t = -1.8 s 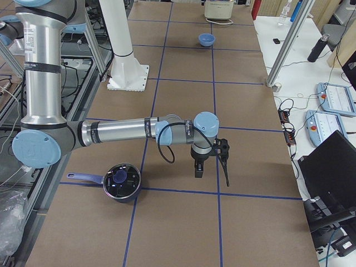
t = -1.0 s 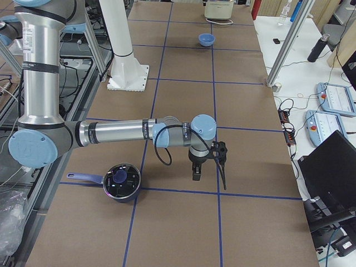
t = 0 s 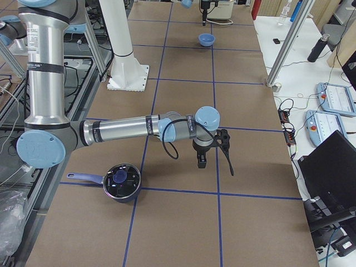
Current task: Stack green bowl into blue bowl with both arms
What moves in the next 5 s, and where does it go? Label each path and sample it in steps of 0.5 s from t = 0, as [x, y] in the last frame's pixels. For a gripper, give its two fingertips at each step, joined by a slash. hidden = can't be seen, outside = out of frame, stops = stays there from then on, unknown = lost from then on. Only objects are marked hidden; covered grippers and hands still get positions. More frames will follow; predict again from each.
blue bowl: [206, 40] [206, 40] [206, 40] [206, 40] [206, 40] [206, 42] [208, 47] [209, 53] [202, 60] [195, 68] [191, 72]
right gripper: [204, 26]/[204, 24] [206, 30]/[206, 28] [207, 34]/[207, 32] [207, 35]/[207, 33] [207, 36]/[207, 35] [206, 39]/[206, 37] [207, 44]/[207, 42] [207, 49]/[207, 48] [199, 57]/[199, 55] [192, 64]/[192, 62] [189, 68]/[189, 66]

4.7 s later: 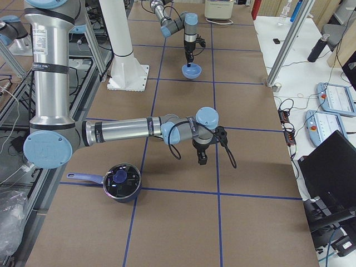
left gripper: [203, 165]/[203, 161] [203, 164]/[203, 161] [204, 164]/[204, 161] [206, 158]/[206, 155] [209, 151]/[209, 148] [208, 143]/[207, 140] [194, 134]/[192, 130] [185, 136]/[183, 132] [180, 139]/[178, 135] [178, 140]/[175, 136] [176, 140]/[174, 137]
right gripper: [189, 67]/[189, 66] [189, 69]/[189, 67] [189, 71]/[189, 69] [195, 59]/[195, 57] [204, 43]/[204, 41] [211, 31]/[211, 29] [212, 28]/[212, 25] stops

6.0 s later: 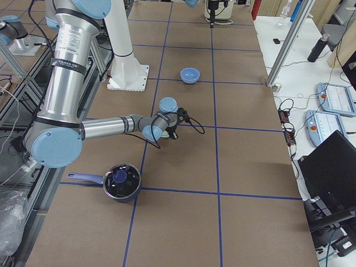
green bowl: [164, 129] hidden hidden hidden hidden hidden [195, 64] [194, 66] [192, 68] [190, 71] [190, 72]
left gripper: [175, 139]/[174, 137] [178, 135]/[177, 133] [183, 130]/[182, 128] [188, 124]/[187, 123] [200, 104]/[199, 102] [200, 89]/[199, 87] [198, 75]/[197, 73] [196, 75]/[195, 73] [194, 77]/[194, 75] [192, 79]/[192, 77] [192, 80]/[192, 78]
right gripper: [211, 28]/[211, 26] [212, 28]/[212, 26] [212, 28]/[212, 25] [212, 27]/[212, 25] [213, 24]/[213, 22] [213, 20]/[213, 18] [213, 17]/[213, 14] [213, 15]/[213, 13] stops

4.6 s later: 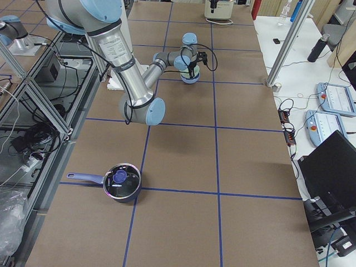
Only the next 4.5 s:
left gripper: [192, 79]/[192, 77] [193, 80]/[192, 78] [193, 81]/[193, 78] [195, 81]/[195, 79] [203, 82]/[202, 80] [207, 96]/[206, 93] [207, 120]/[207, 117] [208, 145]/[208, 141] [205, 161]/[206, 158] [200, 170]/[200, 167]

